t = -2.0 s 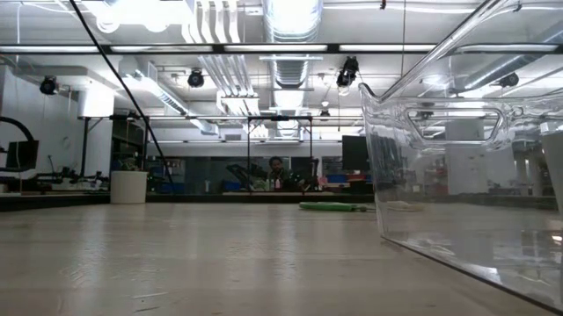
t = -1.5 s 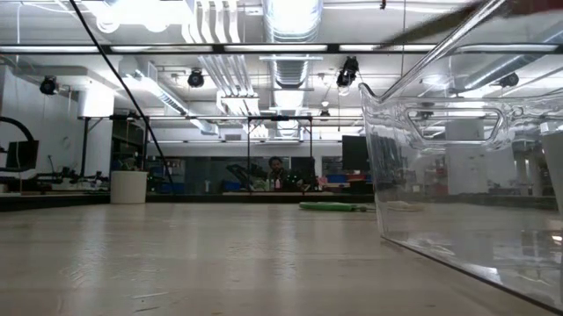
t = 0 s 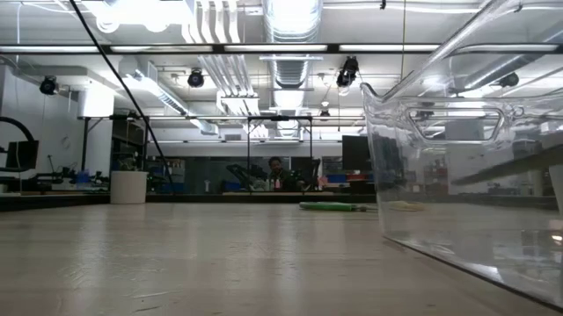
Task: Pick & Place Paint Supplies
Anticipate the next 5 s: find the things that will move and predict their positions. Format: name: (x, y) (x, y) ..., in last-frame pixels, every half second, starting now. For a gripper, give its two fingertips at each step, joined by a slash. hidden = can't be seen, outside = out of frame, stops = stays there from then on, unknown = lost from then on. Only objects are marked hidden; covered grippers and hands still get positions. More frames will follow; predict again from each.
red-handled scissors: (523, 165) hidden hidden (528, 234) stops
robot's right gripper: outside outside outside outside/(523, 4) (402, 50)/(421, 57) (411, 122)/(431, 120) (396, 168)/(415, 167) (386, 173)/(405, 174) (388, 199)/(407, 198) (389, 203)/(408, 202) (392, 213)/(411, 213)

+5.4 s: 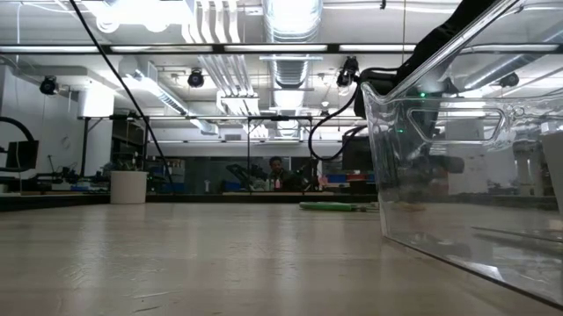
yellow-handled scissors: (396, 206) (391, 203) (373, 192) (378, 207) stops
robot's right gripper: (395, 212)/(403, 212) (395, 209)/(401, 209) (384, 171)/(385, 171) (386, 157)/(387, 157) (384, 181)/(385, 181) (379, 186)/(394, 189) (379, 209)/(397, 210) (384, 210)/(395, 210) stops

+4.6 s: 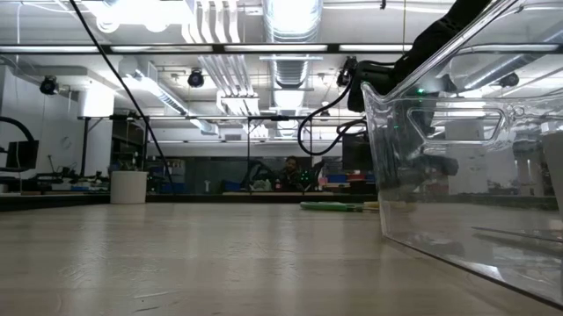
yellow-handled scissors: (378, 207) (378, 207) (378, 207) (375, 158) (373, 109) (377, 65) (412, 37) (365, 2) (392, 3) (439, 25) (486, 47)
robot's right gripper: (385, 210)/(391, 211) (384, 210)/(392, 211) (383, 208)/(391, 208) (376, 189)/(384, 190) (367, 125)/(373, 129) (384, 63)/(389, 72) (426, 25)/(432, 38) outside outside outside outside

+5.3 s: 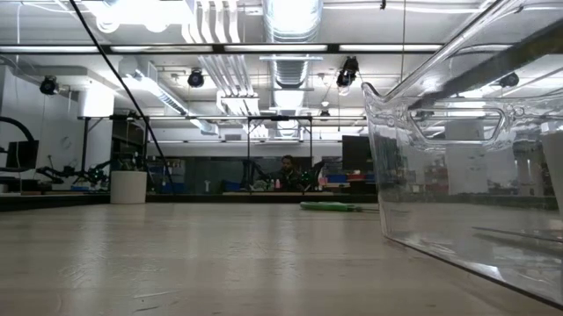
yellow-handled scissors: (515, 60) (523, 138) (522, 191) (521, 245) stops
robot's right gripper: outside outside outside outside outside outside/(505, 10) (362, 61)/(378, 67) (324, 114)/(340, 118) (322, 147)/(338, 153) (328, 161)/(344, 167) (312, 183)/(328, 183)

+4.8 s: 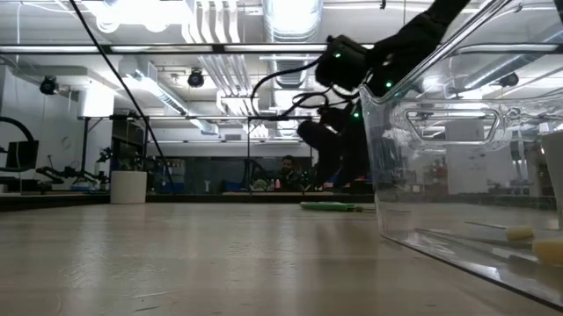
green-handled scissors: (341, 207) (341, 207) (341, 207) (343, 207) (344, 207) (344, 207) (344, 207) (342, 202) (337, 166) (334, 98) hidden
robot's right gripper: (318, 184)/(334, 186) (309, 189)/(325, 188) (308, 207)/(325, 207) (313, 208)/(329, 208) (315, 209)/(332, 208) (321, 209)/(327, 209) (323, 212)/(330, 211) (321, 206)/(327, 206) (312, 169)/(319, 169) (309, 98)/(315, 102) (320, 23)/(323, 32)

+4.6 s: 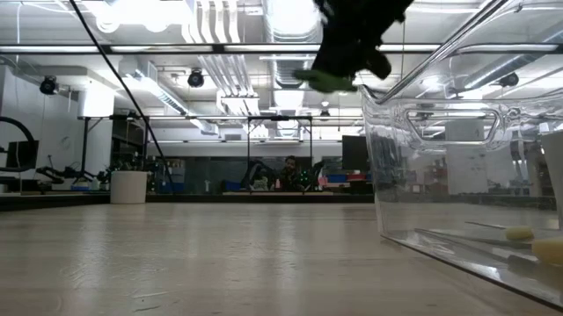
red-handled scissors: (523, 231) (523, 231) (523, 231) (523, 231) (523, 231) (523, 231) (523, 231) (518, 231) (514, 231) stops
yellow-handled scissors: (521, 245) (521, 245) (521, 245) (521, 245) (521, 245) (521, 245) (519, 244) (515, 243) (509, 244) (503, 247) (501, 248)
green-handled scissors: (333, 83) hidden hidden hidden hidden (488, 24) (512, 93) (514, 121) (514, 145) (524, 206) (526, 222)
robot's right gripper: (310, 83)/(315, 88) (323, 6)/(326, 16) outside outside outside outside/(494, 24) (525, 107)/(540, 123) (500, 132)/(516, 145) (491, 129)/(516, 149) (482, 123)/(522, 155) (435, 5)/(455, 51)

